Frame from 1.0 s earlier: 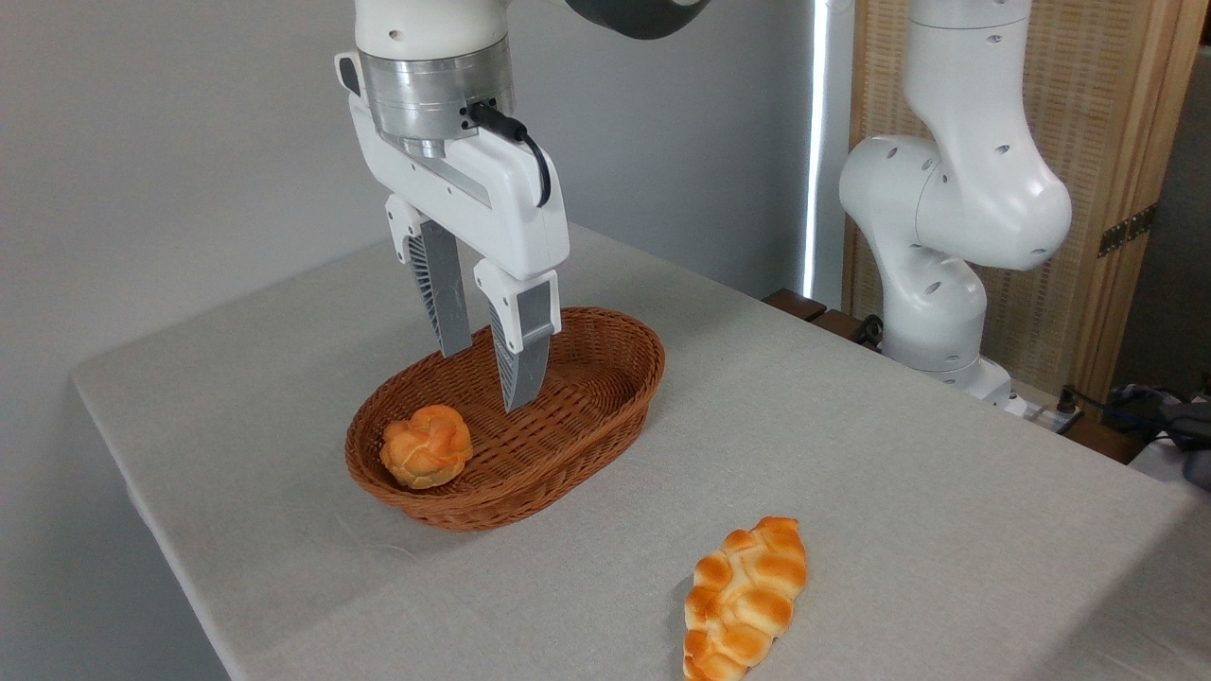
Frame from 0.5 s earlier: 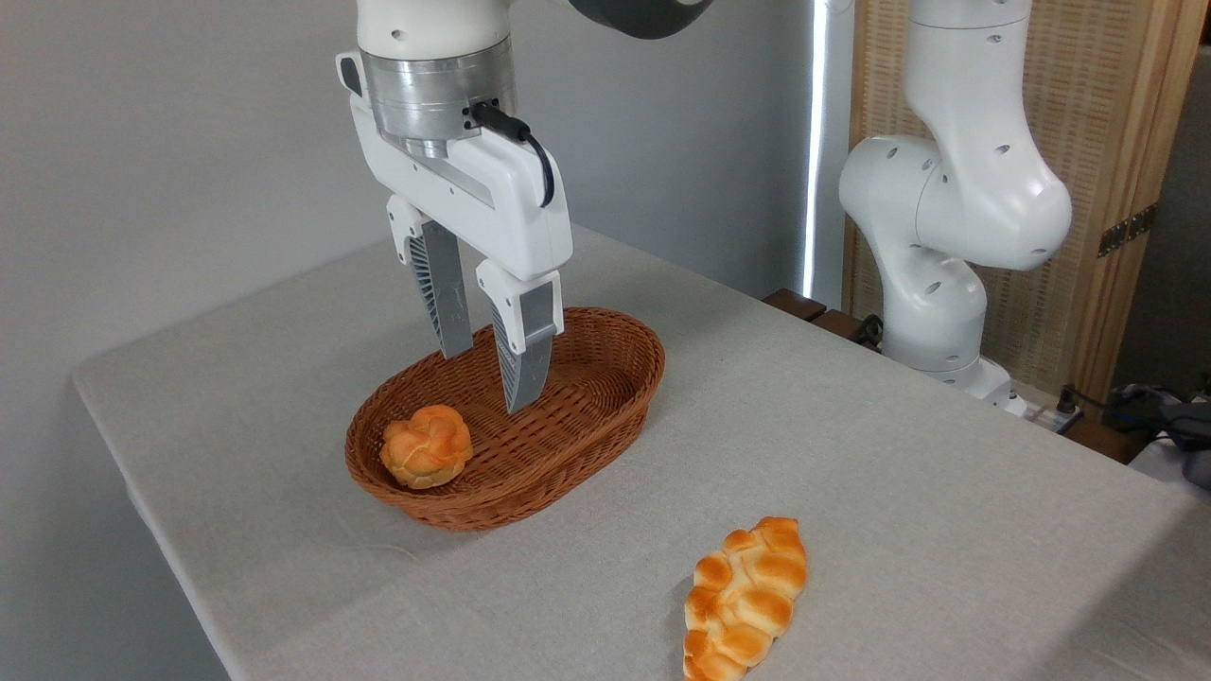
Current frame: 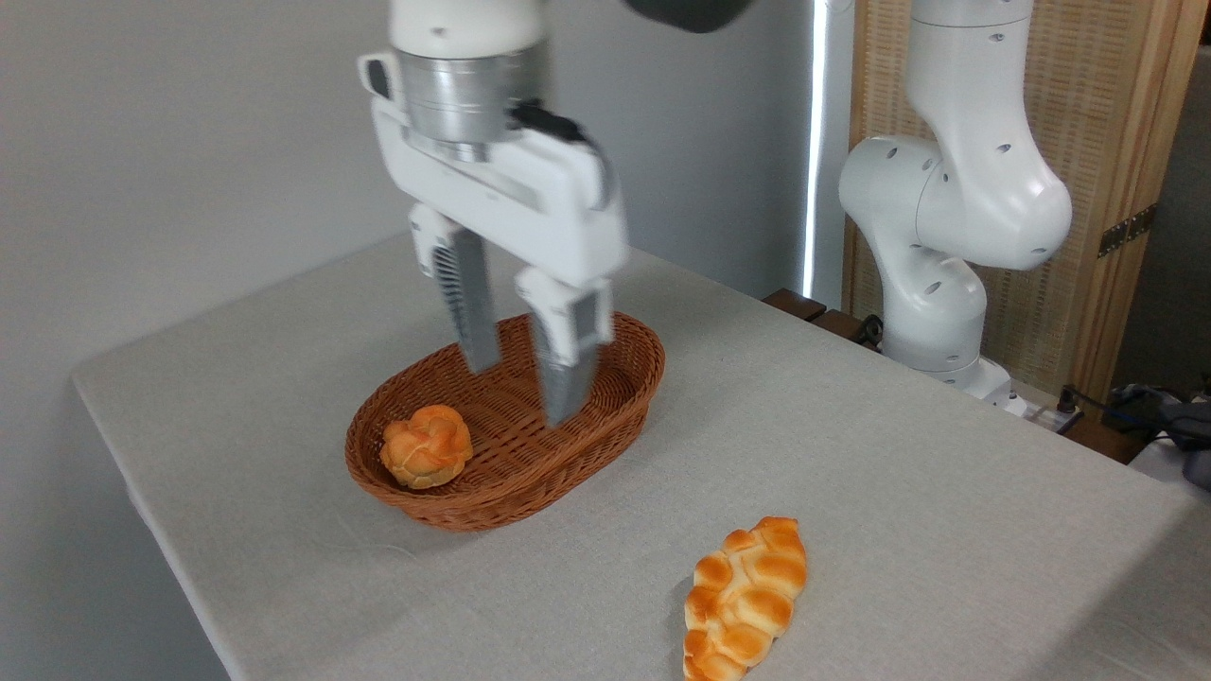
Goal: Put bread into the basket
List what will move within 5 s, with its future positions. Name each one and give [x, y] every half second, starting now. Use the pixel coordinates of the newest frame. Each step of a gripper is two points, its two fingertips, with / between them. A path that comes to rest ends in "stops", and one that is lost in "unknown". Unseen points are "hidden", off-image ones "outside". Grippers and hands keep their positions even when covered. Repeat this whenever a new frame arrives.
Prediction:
long braided bread loaf: [744, 600] [744, 600] [744, 600] [744, 600] [744, 600] [744, 600] [742, 603] [736, 598] [621, 492] [541, 363] [542, 371]
white gripper with gray fingers: [479, 371]/[552, 426] [607, 433]/[708, 481] [631, 488]/[730, 534] [655, 543]/[752, 588] [679, 598]/[774, 641] [684, 601]/[777, 644] [692, 595]/[766, 639] [689, 588]/[757, 632] [585, 477]/[628, 507] [505, 352]/[547, 376] [503, 362]/[552, 388]

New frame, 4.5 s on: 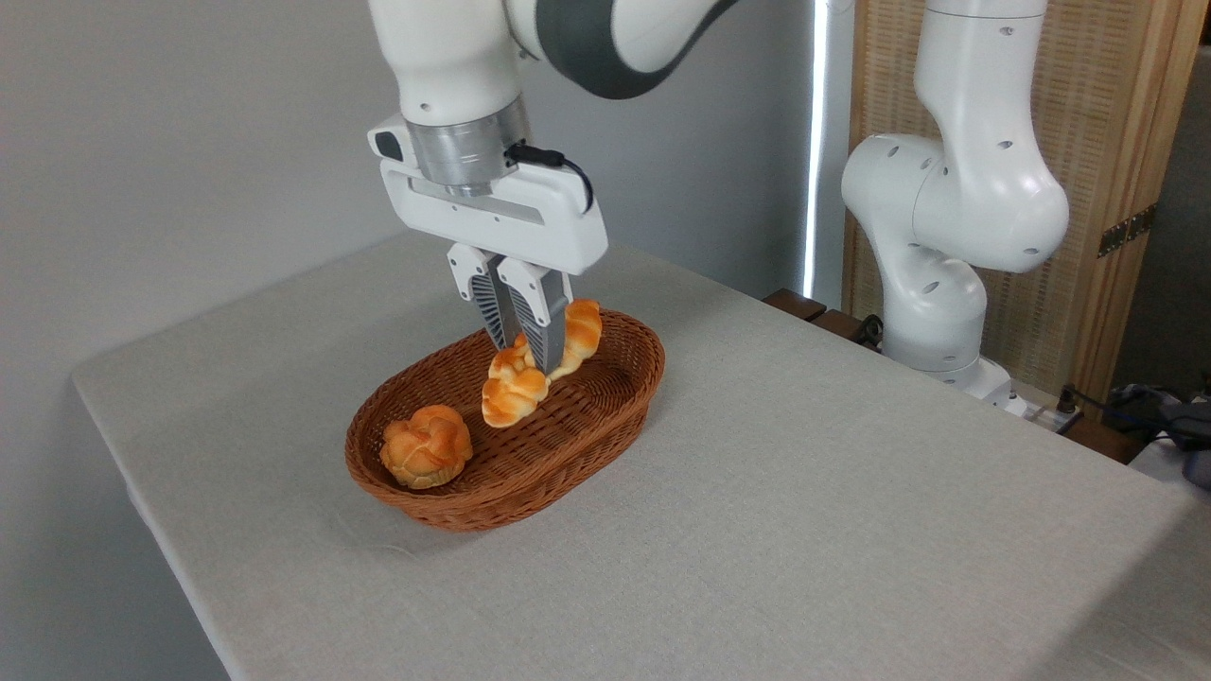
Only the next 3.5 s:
long braided bread loaf: [541, 363] [542, 371] [543, 378] [530, 412] [532, 427] stops
white gripper with gray fingers: [505, 352]/[547, 376] [503, 362]/[552, 388] [501, 373]/[556, 399] [500, 377]/[564, 402] [478, 362]/[547, 390] [469, 349]/[537, 383] [477, 343]/[544, 383] [484, 339]/[549, 384]

